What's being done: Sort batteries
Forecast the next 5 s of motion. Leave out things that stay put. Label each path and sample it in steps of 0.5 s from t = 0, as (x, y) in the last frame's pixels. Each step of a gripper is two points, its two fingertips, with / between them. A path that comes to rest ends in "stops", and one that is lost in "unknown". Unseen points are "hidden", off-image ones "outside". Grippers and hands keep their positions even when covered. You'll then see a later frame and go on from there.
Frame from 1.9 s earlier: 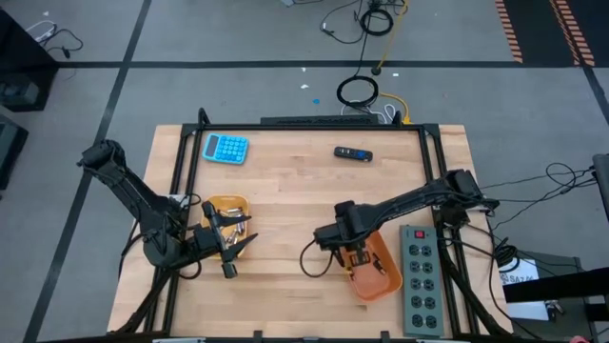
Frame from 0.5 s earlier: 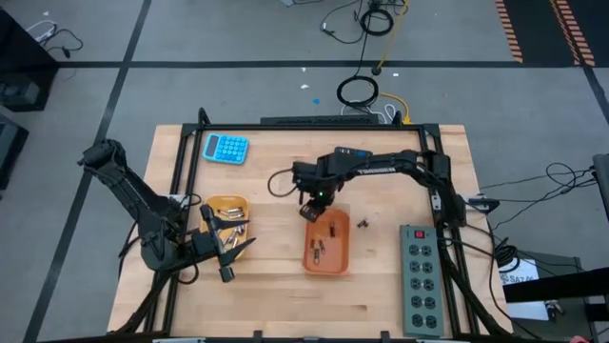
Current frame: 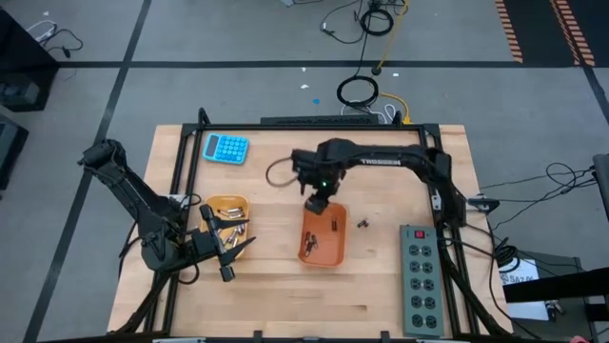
black and copper battery: (362, 224) hidden hidden hidden (362, 224) (362, 224) (362, 224) (362, 223) (351, 227) (326, 244) (322, 244)
robot's right gripper: (318, 208)/(323, 200) (355, 232)/(358, 219) (368, 230)/(370, 218) (360, 226)/(364, 214) (359, 223)/(364, 212) (360, 220)/(366, 211) (358, 223)/(365, 214) (361, 221)/(363, 218) (349, 225)/(350, 223) (331, 238)/(334, 225) (371, 252)/(373, 239)

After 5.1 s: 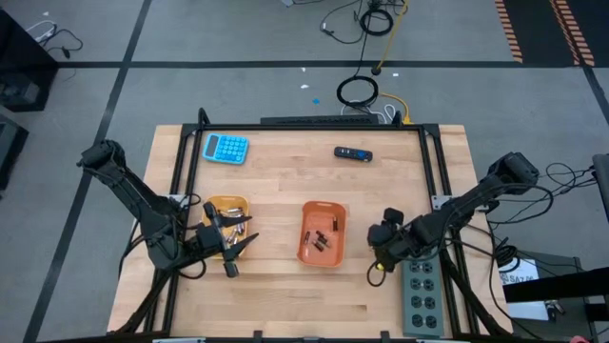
black and copper battery: hidden (375, 247) (367, 244) (359, 242) (337, 232) (328, 256) (321, 245) (316, 238) stops
robot's left gripper: (253, 217)/(259, 234) (253, 217)/(259, 234) (253, 217)/(259, 234) (253, 217)/(259, 234) (253, 217)/(259, 234) (251, 214)/(258, 231) (253, 220)/(256, 228) (242, 206)/(242, 207) (234, 201)/(234, 201) (233, 189)/(233, 189) (237, 188)/(238, 190)
robot's right gripper: (372, 248)/(374, 235) (377, 247)/(379, 235) (376, 248)/(377, 244) (364, 246)/(364, 246) (340, 234)/(341, 232) (339, 228)/(341, 217) (373, 198)/(373, 193) (389, 175)/(389, 174) (397, 171)/(397, 171) (400, 167)/(400, 167) (395, 169)/(395, 169)

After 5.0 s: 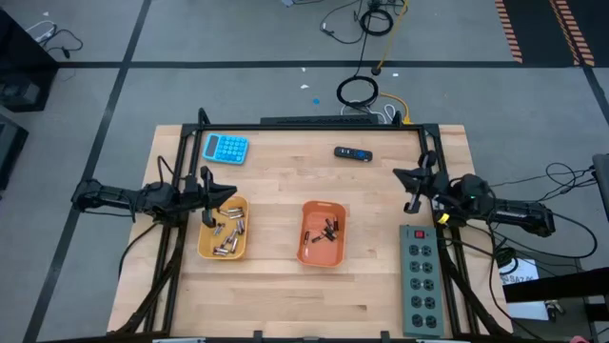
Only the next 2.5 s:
robot's right gripper: (395, 169)/(395, 169) (383, 180)/(383, 180) stops

